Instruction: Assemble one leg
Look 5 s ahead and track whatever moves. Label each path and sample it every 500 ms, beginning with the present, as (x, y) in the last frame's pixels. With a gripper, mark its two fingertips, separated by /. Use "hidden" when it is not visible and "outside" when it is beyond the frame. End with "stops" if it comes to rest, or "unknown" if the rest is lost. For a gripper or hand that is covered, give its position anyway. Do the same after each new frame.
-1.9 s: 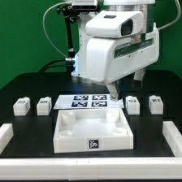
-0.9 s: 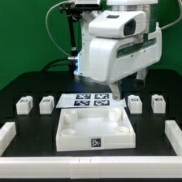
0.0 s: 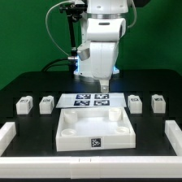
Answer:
white square tabletop: (95, 129) (95, 129) (95, 129) (95, 129) (93, 130) (96, 132) (116, 139) (130, 142) (134, 143) stops
gripper: (106, 90)/(109, 80) (107, 91)/(106, 81) (92, 117)/(92, 106) (91, 118)/(91, 110) (91, 114)/(91, 113) (91, 114)/(91, 113) (109, 121)/(109, 120) (127, 124)/(127, 123) (127, 125)/(127, 123) (127, 130)/(126, 118) (127, 130)/(126, 118)

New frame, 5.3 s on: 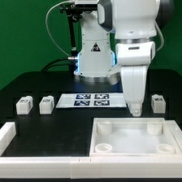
white table leg with tags: (158, 104) (158, 104) (158, 104) (158, 104) (158, 104) (158, 104) (158, 104) (159, 103) (161, 103) (160, 101) (156, 83)
gripper: (139, 111)/(140, 101) (152, 96)/(165, 89) (151, 98)/(176, 94) (153, 100)/(179, 98) (149, 98)/(174, 98) (150, 99)/(175, 99) (152, 99)/(176, 101) (149, 102)/(173, 104) (156, 103)/(167, 103) (156, 103)/(167, 103) (147, 75)/(159, 75)

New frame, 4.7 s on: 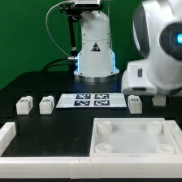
white table leg with tags: (158, 97) (155, 74) (158, 80) (161, 84) (164, 87) (169, 99) (173, 114) (169, 119) (166, 124) (168, 129) (169, 131)
gripper: (153, 96)/(164, 96) (148, 73)/(161, 72) (147, 81)/(160, 79) (154, 82)/(169, 80) (149, 78)/(165, 76) (156, 84)/(172, 83) (164, 109)/(180, 107) (160, 116)/(175, 114) (157, 118)/(173, 116) (157, 125)/(173, 123) (159, 126)/(174, 125)

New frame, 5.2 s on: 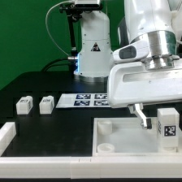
gripper: (151, 128)/(180, 125) (149, 128)/outside (150, 119)/outside (153, 121)/outside (149, 122)/outside (157, 120)/(177, 118) (161, 118)/(176, 122) (165, 117)/(171, 124) (163, 118)/outside (157, 121)/outside (159, 125)/outside

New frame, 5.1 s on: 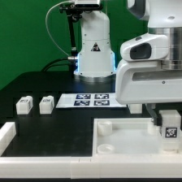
gripper: (160, 124)/outside (162, 124)/(179, 127) (163, 123)/(169, 129) (161, 122)/outside (154, 125)/outside (155, 127)/outside (163, 125)/(180, 126) (166, 125)/(175, 130) (163, 124)/(180, 132) (153, 128)/outside (148, 129)/outside

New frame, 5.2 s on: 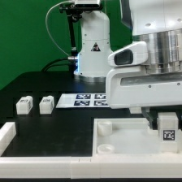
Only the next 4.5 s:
white table leg with tags: (168, 135) (167, 135) (171, 135) (169, 135) (169, 135) (169, 135) (168, 135) (167, 135) (170, 134) (164, 135)
gripper: (156, 129)/(178, 128) (159, 127)/(172, 130) (170, 125)/(172, 132) (164, 125)/outside (153, 128)/outside (153, 129)/outside (162, 128)/(179, 129) (164, 127)/(175, 132) (173, 126)/(174, 132) (170, 127)/(168, 133)

